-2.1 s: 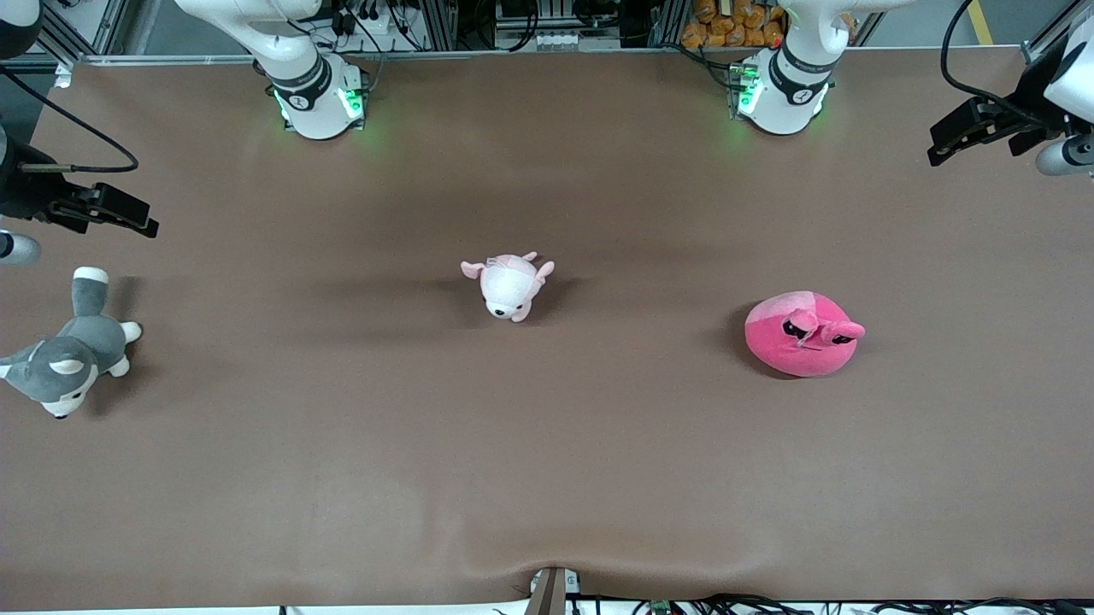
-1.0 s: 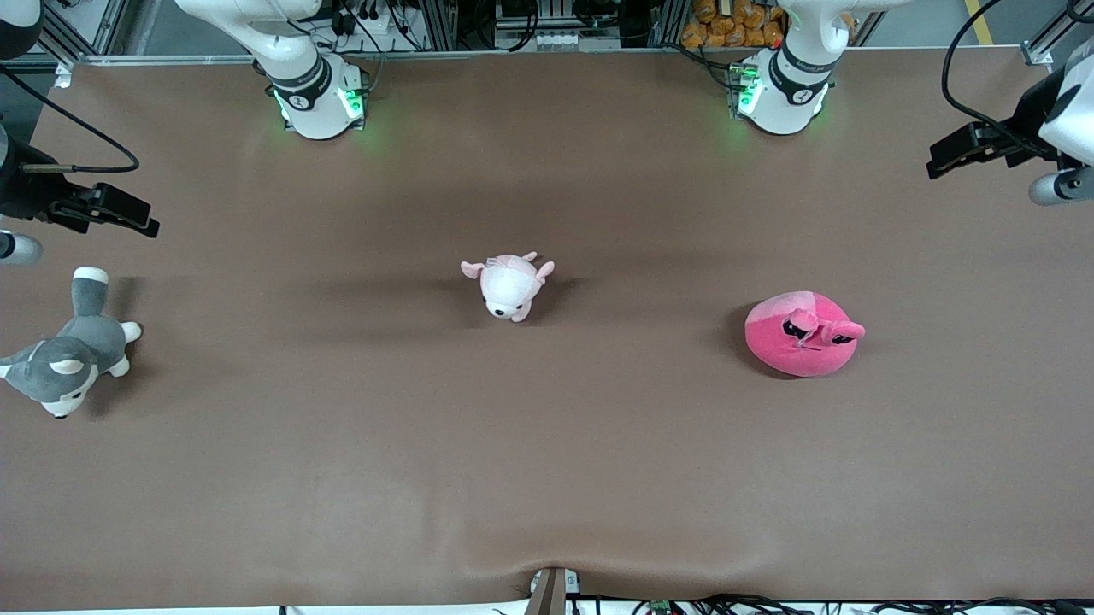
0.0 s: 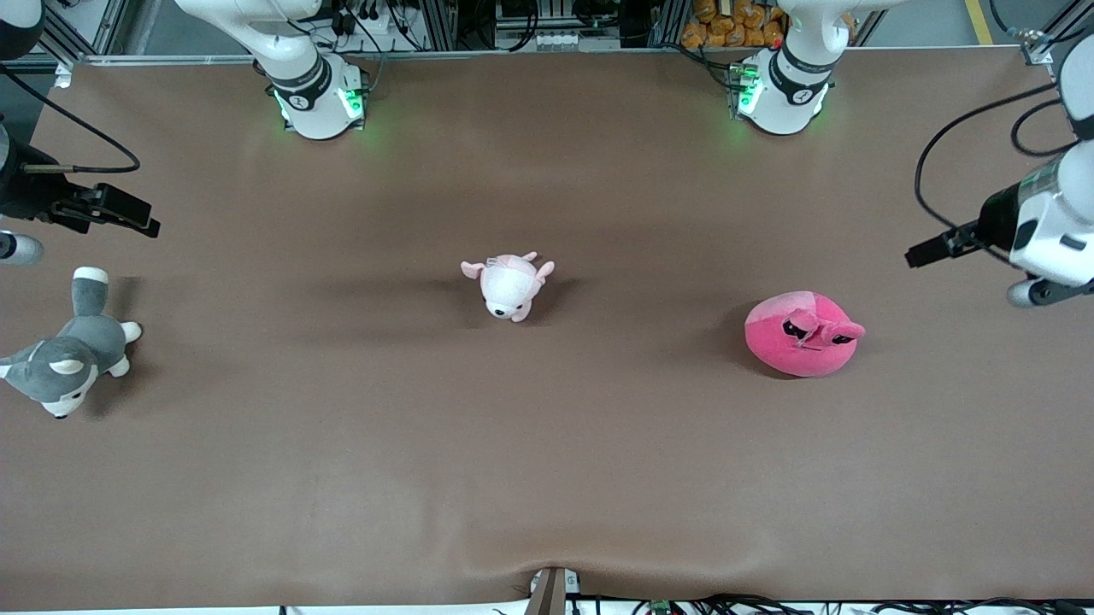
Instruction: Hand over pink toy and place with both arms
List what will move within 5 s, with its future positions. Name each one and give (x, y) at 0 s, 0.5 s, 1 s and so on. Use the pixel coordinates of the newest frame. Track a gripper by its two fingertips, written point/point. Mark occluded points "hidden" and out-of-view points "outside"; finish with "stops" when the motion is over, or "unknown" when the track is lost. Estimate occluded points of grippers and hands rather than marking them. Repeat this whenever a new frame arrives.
bright pink round plush toy: (803, 333) (803, 333) (803, 333) (803, 333) (803, 333) (803, 333) (803, 333) (802, 333) (796, 334) (777, 335) (730, 326)
robot's left gripper: (913, 264)/(971, 242) (876, 307)/(914, 268) (858, 333)/(882, 285) (848, 344)/(865, 294) (848, 352)/(860, 301) (847, 351)/(856, 307) (843, 343)/(849, 315) (842, 332)/(844, 325) (834, 333)/(835, 327) (814, 321)/(815, 315) (766, 310)/(766, 303)
robot's right gripper: (90, 227)/(155, 230) (91, 227)/(155, 230) (91, 227)/(155, 230) (91, 227)/(155, 231) (92, 228)/(156, 231) (93, 229)/(157, 233) (110, 237)/(172, 240) (123, 241)/(182, 245) (123, 241)/(182, 245) (130, 245)/(188, 248) (142, 248)/(198, 250)

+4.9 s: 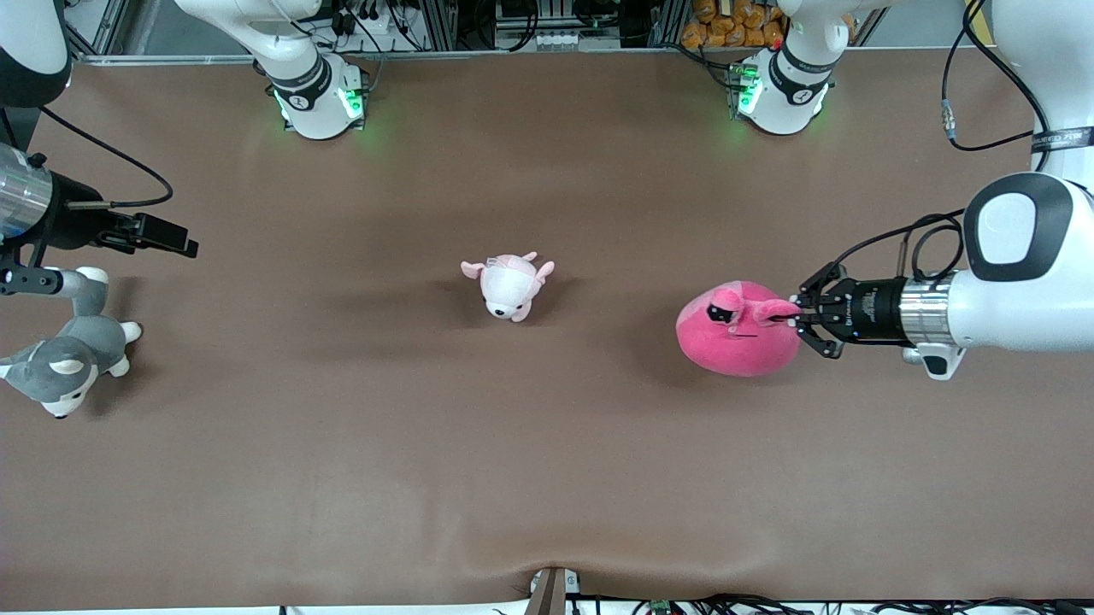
bright pink round plush toy: (738, 328) (690, 315) (620, 302) (549, 290) (513, 283) (497, 280) (480, 276) stops
robot's left gripper: (775, 312)/(776, 306) (726, 298)/(726, 291) (636, 282)/(636, 275) (559, 262)/(558, 254) (515, 257)/(513, 250) (486, 250)/(484, 243) stops
robot's right gripper: (137, 247)/(194, 250) (158, 251)/(209, 258) (192, 251)/(241, 263) (231, 243)/(278, 260) (289, 223)/(335, 244) (345, 231)/(390, 258) (382, 242)/(424, 276) (404, 234)/(446, 267) (411, 241)/(451, 274) (425, 247)/(451, 268) (432, 256)/(442, 264)

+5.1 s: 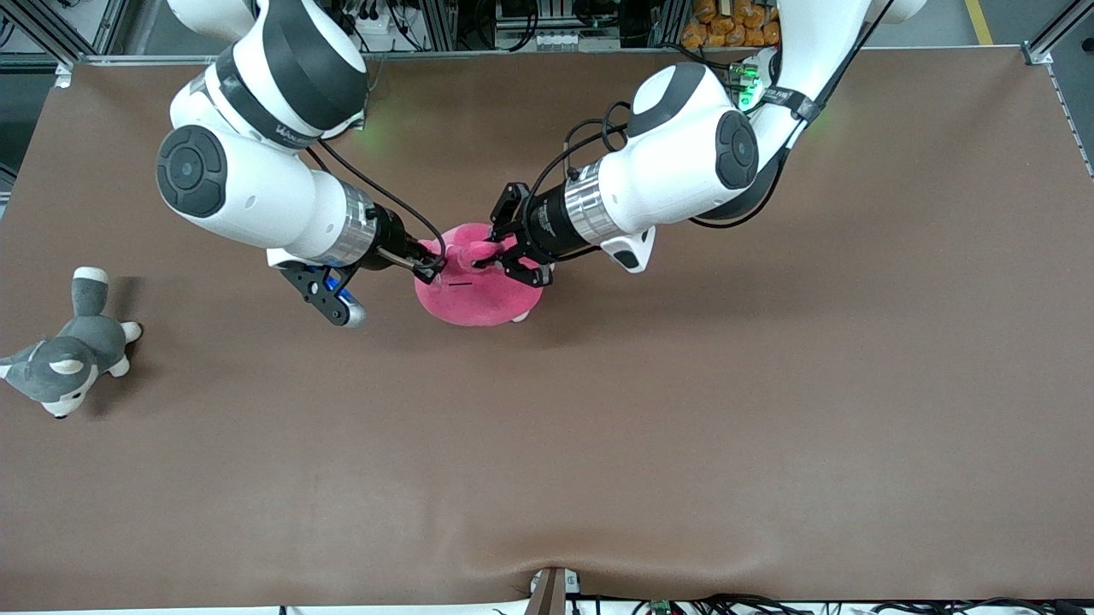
bright pink round plush toy: (479, 275) (424, 300) (320, 301) (249, 299) (243, 304) (246, 322) (249, 329) (253, 336) stops
robot's left gripper: (482, 257)/(479, 244) (547, 284)/(537, 224) (654, 270)/(668, 209) (741, 279)/(772, 228) (811, 258)/(860, 223) (873, 212)/(937, 195) (878, 171)/(947, 159) (896, 173)/(966, 162) (924, 180)/(995, 167) (927, 189)/(998, 176) (931, 188)/(1002, 175)
robot's right gripper: (433, 257)/(442, 264) (388, 273)/(394, 279) (250, 283)/(258, 287) (202, 288)/(209, 291) (192, 289)/(198, 293) (211, 318)/(216, 322) (216, 326)/(227, 336) (195, 327)/(226, 345) (152, 333)/(189, 341) (113, 303)/(168, 296) (99, 247)/(161, 234)

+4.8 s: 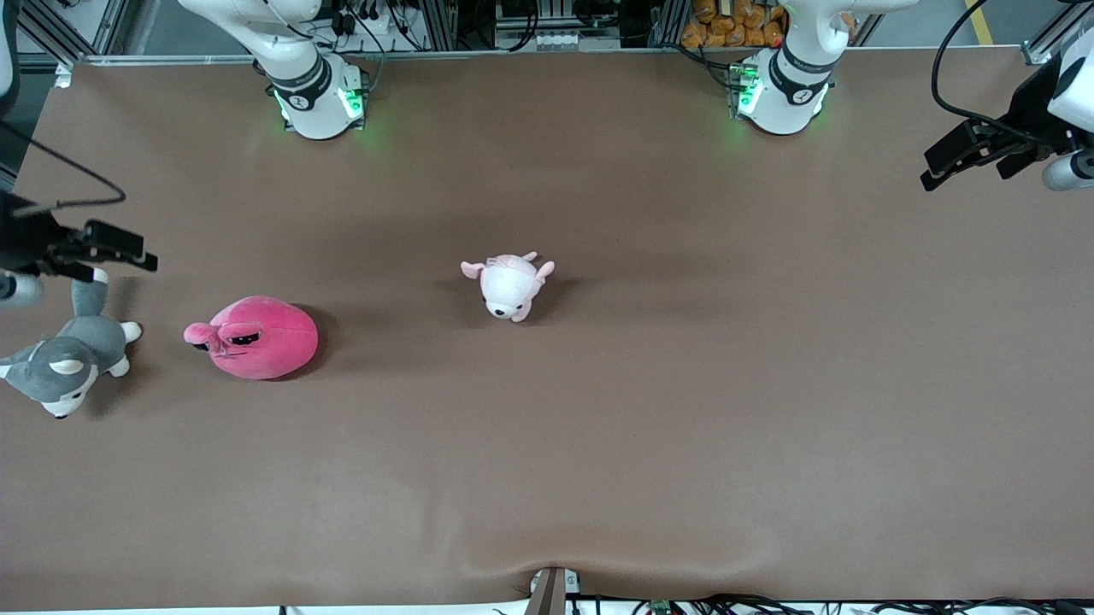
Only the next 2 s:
robot's right gripper: (95, 274)/(154, 263) (101, 236)/(164, 222) (77, 234)/(145, 223) (66, 233)/(135, 223) (52, 227)/(120, 223)

